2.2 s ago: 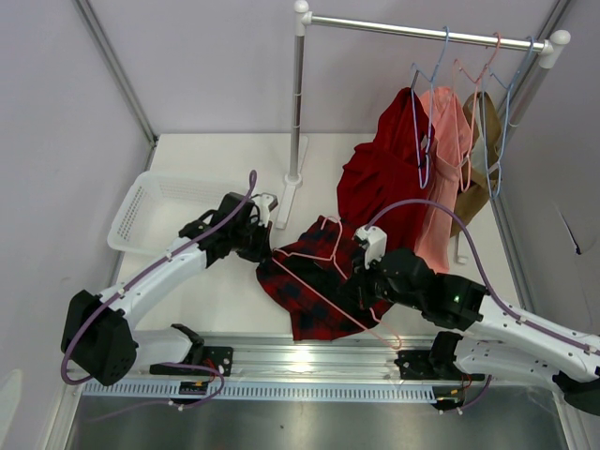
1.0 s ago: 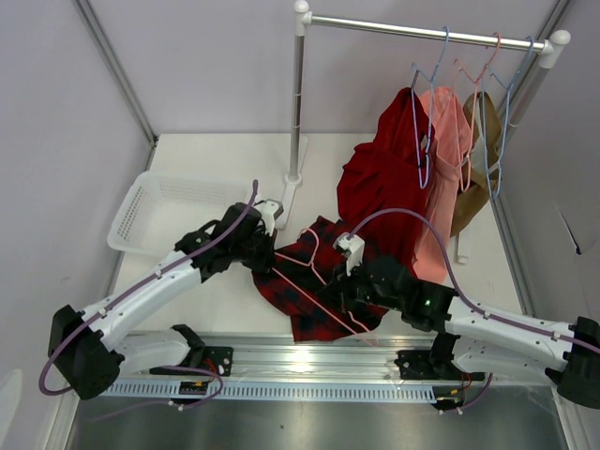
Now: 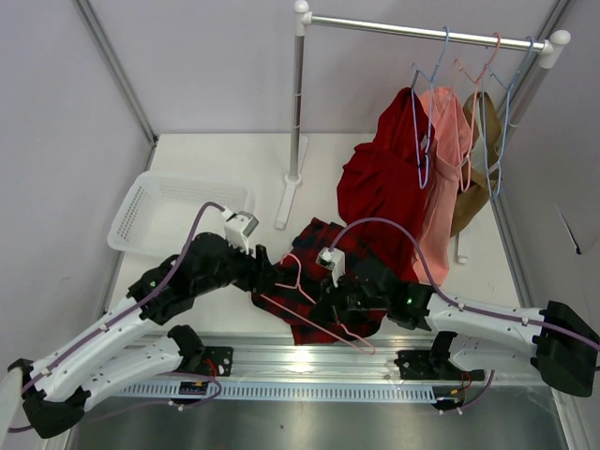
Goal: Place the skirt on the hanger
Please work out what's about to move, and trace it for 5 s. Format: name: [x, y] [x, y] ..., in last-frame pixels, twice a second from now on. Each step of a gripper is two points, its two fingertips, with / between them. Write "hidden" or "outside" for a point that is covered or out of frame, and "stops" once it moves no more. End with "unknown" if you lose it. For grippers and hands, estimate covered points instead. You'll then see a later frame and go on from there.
red and black plaid skirt: [322, 284] [322, 284] [317, 289] [308, 295] [306, 290] stops
pink wire hanger: [307, 303] [306, 302] [305, 300] [302, 296] [295, 289] [288, 283] stops
robot's left gripper: [265, 267]/[282, 275] [287, 272]/[303, 282] [304, 272]/[310, 275] [305, 263]/[305, 263] [301, 253]/[301, 253] stops
robot's right gripper: [308, 314]/[308, 314] [307, 312]/[307, 312] [308, 308]/[308, 308] [324, 294]/[341, 286] [354, 298]/[372, 296] [359, 314]/[375, 311] [354, 313]/[363, 312] [343, 315]/[352, 315] [351, 312]/[357, 313] [350, 310]/[360, 311] [354, 312]/[363, 313]

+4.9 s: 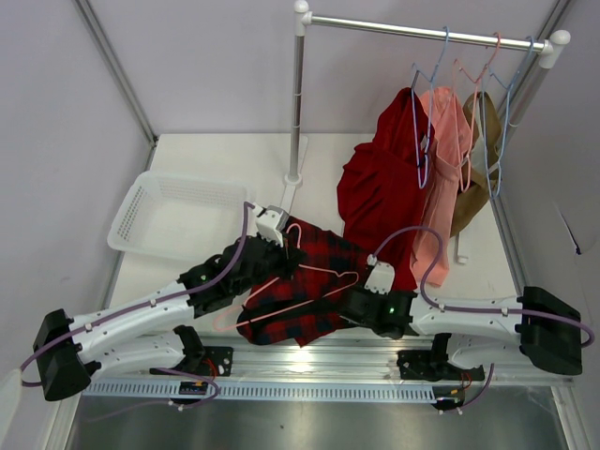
robot's left gripper: [305, 252]/[305, 252] [305, 252]/[305, 252] [305, 252]/[305, 252] [305, 252]/[305, 252] [305, 251]/[305, 251] [310, 253]/[310, 253] [313, 260]/[313, 260] [314, 264]/[314, 264] [316, 257]/[316, 257] stops
robot's right gripper: [353, 311]/[362, 313] [358, 312]/[368, 315] [356, 304]/[366, 307] [363, 303]/[363, 303] [370, 294]/[370, 294] [375, 286]/[375, 286] [376, 281]/[376, 281] stops

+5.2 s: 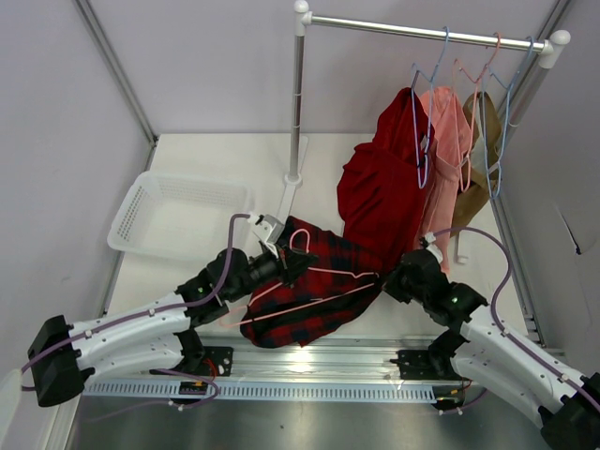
pink wire hanger: [300, 283] [304, 280] [305, 278] [306, 275] [304, 272] [306, 268] [310, 265] [306, 266] [298, 269] [304, 273] [308, 275]
robot's left gripper: [317, 255]/[317, 255] [318, 250]/[318, 250] [320, 247]/[320, 247] [320, 242]/[320, 242] [317, 239]/[317, 239] [324, 232]/[324, 232] [320, 229]/[320, 229] [320, 231]/[320, 231] [308, 233]/[308, 233] [321, 240]/[321, 240] [325, 244]/[325, 244]
robot's right gripper: [377, 281]/[377, 281] [382, 273]/[382, 273] [385, 271]/[385, 271] [388, 264]/[388, 264] [386, 259]/[386, 259] [376, 260]/[376, 260] [391, 257]/[391, 257] [392, 259]/[392, 259] [394, 258]/[394, 258] [395, 260]/[395, 260] [395, 259]/[401, 264]

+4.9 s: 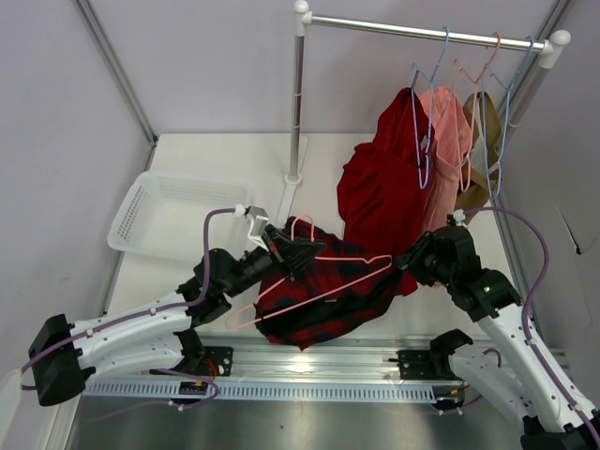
robot's right gripper: [395, 259]/[400, 264] [396, 260]/[402, 264] [398, 267]/[403, 270] [377, 307]/[380, 307] [360, 312]/[366, 311] [359, 307]/[365, 306] [365, 318]/[371, 317] [362, 308]/[370, 307] [364, 309]/[372, 308] [365, 310]/[371, 309] [369, 309]/[369, 309]

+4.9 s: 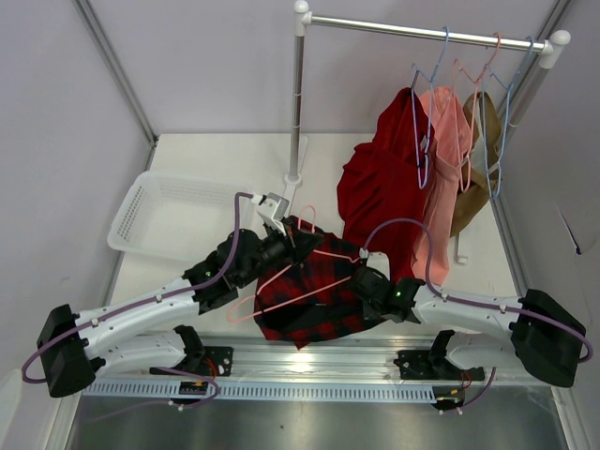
red and black plaid skirt: [322, 289] [321, 289] [318, 289] [312, 291] stops
pink wire hanger: [301, 267] [300, 267] [298, 269] [295, 273] [294, 274] [294, 274] [294, 274] [293, 274] [291, 273] [292, 277] [295, 281]
robot's left gripper: [321, 235]/[321, 235] [321, 235]/[321, 235] [319, 238]/[319, 238] [315, 243]/[315, 243] [315, 244]/[315, 244] [315, 245]/[315, 245] [315, 245]/[315, 245] [315, 245]/[315, 245] [311, 242]/[311, 242] [312, 247]/[312, 247] [315, 252]/[315, 252]
robot's right gripper: [369, 308]/[369, 308] [373, 307]/[373, 307] [370, 305]/[370, 305] [354, 322]/[355, 322] [355, 322]/[359, 321] [356, 323]/[361, 322] [359, 324]/[359, 324] [357, 308]/[357, 308] [375, 288]/[375, 288] [382, 283]/[382, 283] [383, 279]/[383, 279]

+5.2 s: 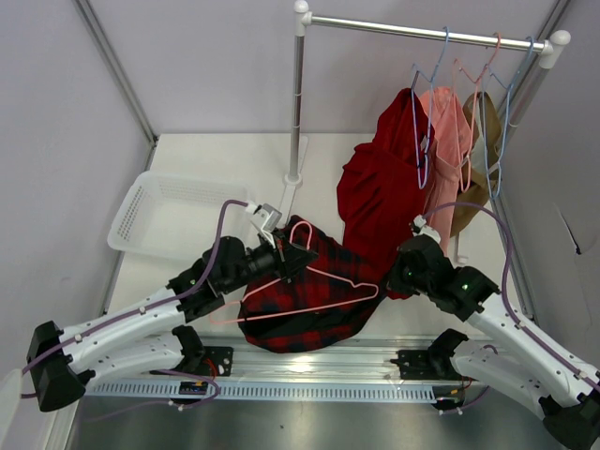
pink wire hanger: [296, 282] [299, 282] [302, 281] [305, 279] [305, 275] [304, 273] [308, 270] [319, 268] [325, 257] stops
robot's left gripper: [317, 253]/[317, 253] [320, 253]/[320, 253] [322, 253]/[322, 253] [325, 249]/[325, 249] [328, 243]/[328, 243] [322, 241]/[322, 241] [326, 237]/[326, 237] [340, 236]/[340, 236] [347, 227]/[347, 227] [342, 218]/[342, 218] [343, 222]/[343, 222]
robot's right gripper: [383, 279]/[383, 279] [383, 279]/[383, 279] [382, 279]/[382, 279] [382, 274]/[382, 274] [383, 273]/[383, 273] [382, 270]/[382, 270] [382, 265]/[382, 265] [384, 263]/[384, 263] [385, 254]/[385, 254] [371, 241]/[386, 239] [328, 240]/[344, 224]

